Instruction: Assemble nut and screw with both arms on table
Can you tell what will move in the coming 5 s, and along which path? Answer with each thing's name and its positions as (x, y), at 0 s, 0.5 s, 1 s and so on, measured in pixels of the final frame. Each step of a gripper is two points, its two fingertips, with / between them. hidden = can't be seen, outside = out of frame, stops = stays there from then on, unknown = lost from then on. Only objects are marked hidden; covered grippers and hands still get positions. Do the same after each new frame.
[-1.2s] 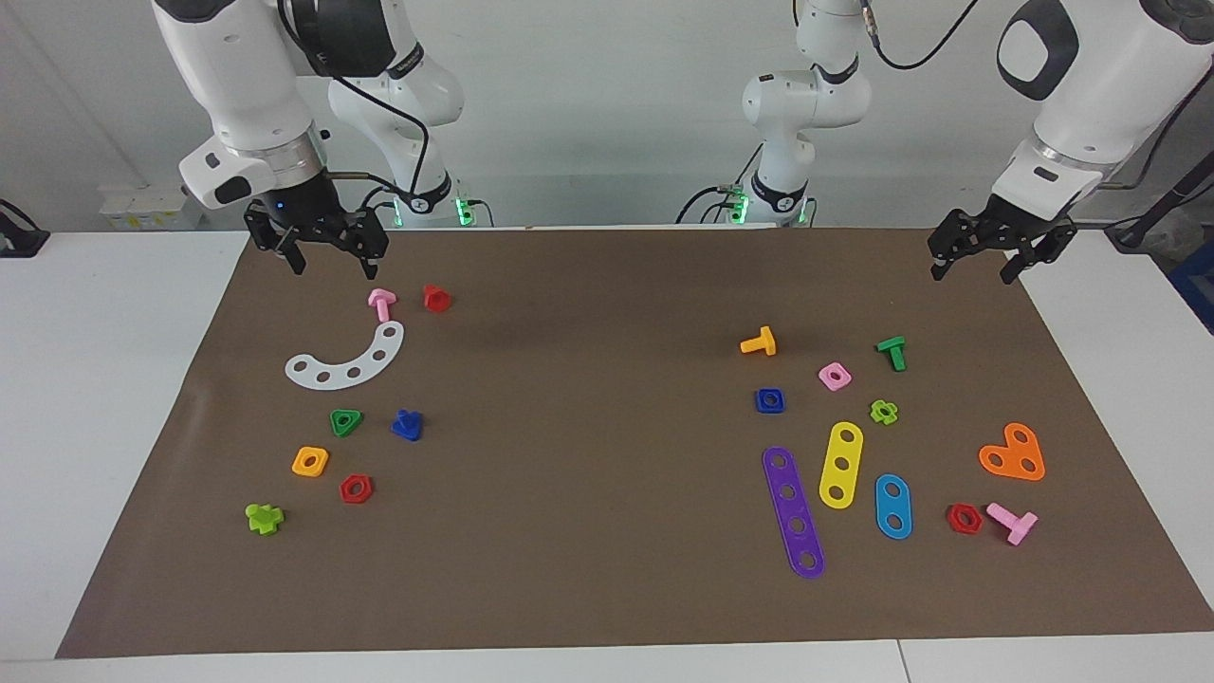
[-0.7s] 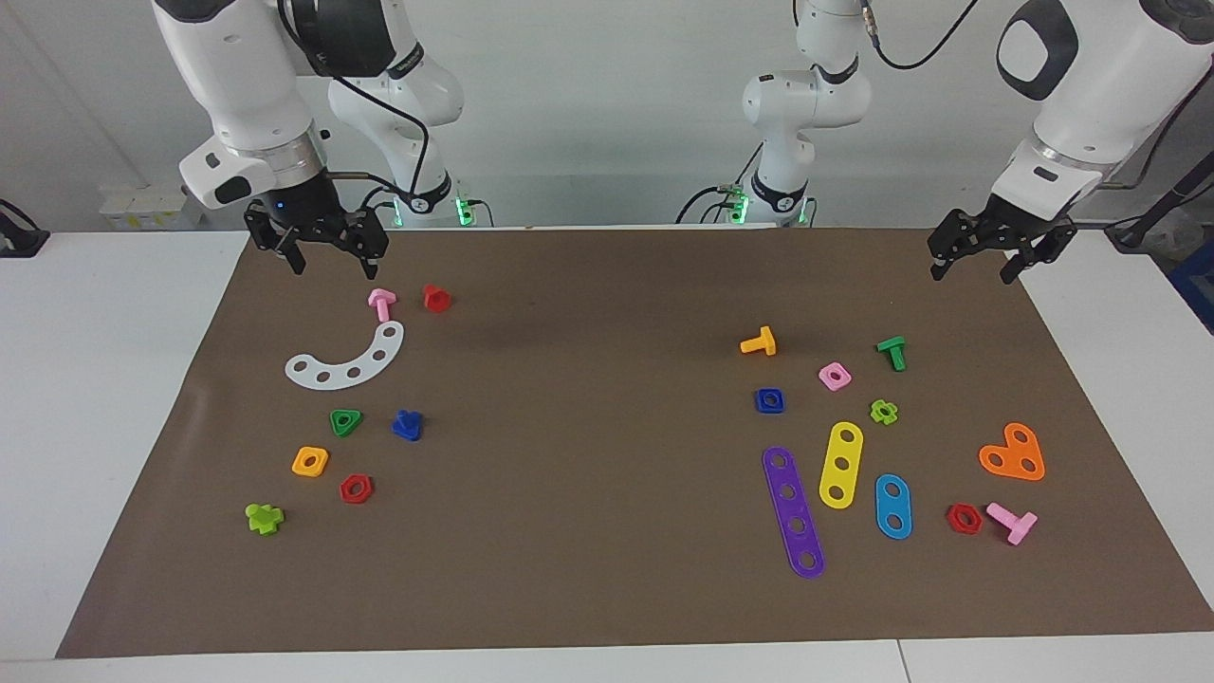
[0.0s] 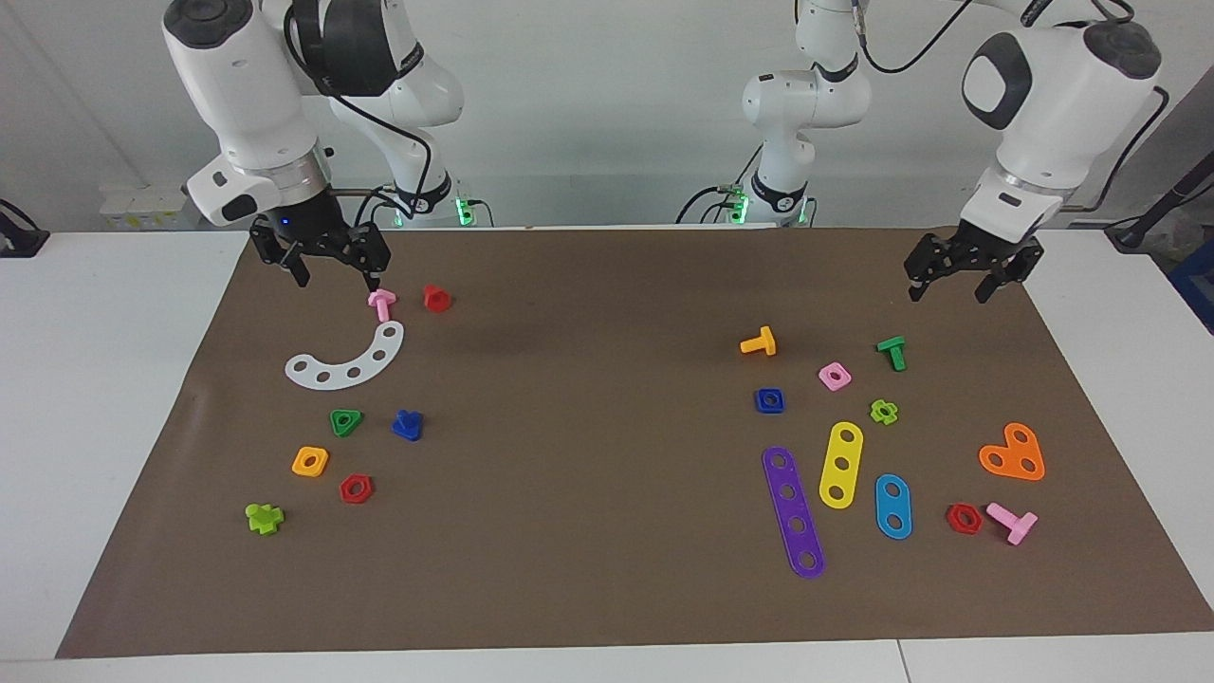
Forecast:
blue screw: (408, 425) (408, 425) (408, 425) (408, 425) (422, 423) (462, 416) (584, 381) (605, 378) stops
blue square nut: (768, 400) (768, 400) (768, 400) (768, 400) (774, 401) (780, 401) (833, 373) (818, 369) (759, 371) (647, 366) (626, 368)
robot's left gripper: (897, 302)/(957, 303) (786, 373)/(840, 369) (749, 411)/(797, 410) (754, 399)/(792, 399) (760, 394)/(784, 394) (785, 386)/(811, 385) (818, 363)/(846, 362) (800, 360)/(828, 359) (730, 372)/(755, 368) (630, 365)/(654, 360) (607, 370)/(630, 364)
robot's right gripper: (308, 288)/(373, 293) (330, 346)/(388, 350) (359, 409)/(409, 409) (386, 428)/(425, 427) (404, 428)/(416, 427) (497, 407)/(508, 406) (587, 381)/(597, 381) (587, 381)/(619, 381) (488, 347)/(544, 357) (359, 320)/(416, 335) (294, 287)/(357, 297)

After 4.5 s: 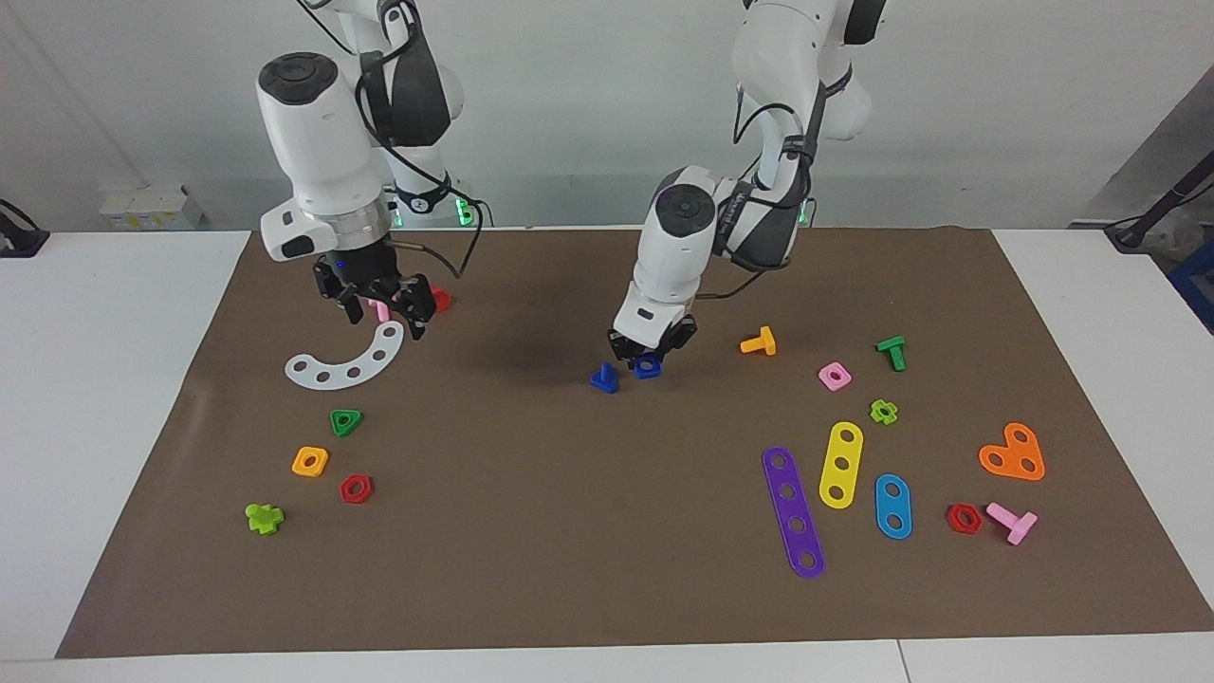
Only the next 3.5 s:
blue square nut: (647, 366) (626, 368) (613, 367) stops
robot's left gripper: (631, 365)/(655, 360) (607, 370)/(630, 364) (591, 360)/(614, 354) (592, 368)/(615, 362) (595, 377)/(627, 368) (680, 403)/(723, 383) (797, 330)/(847, 325) (864, 309)/(920, 309)
robot's right gripper: (360, 320)/(417, 335) (294, 287)/(358, 297) (290, 279)/(358, 284) (296, 280)/(365, 282) (296, 280)/(365, 282) (298, 280)/(366, 282) (292, 280)/(360, 283) (311, 274)/(378, 280)

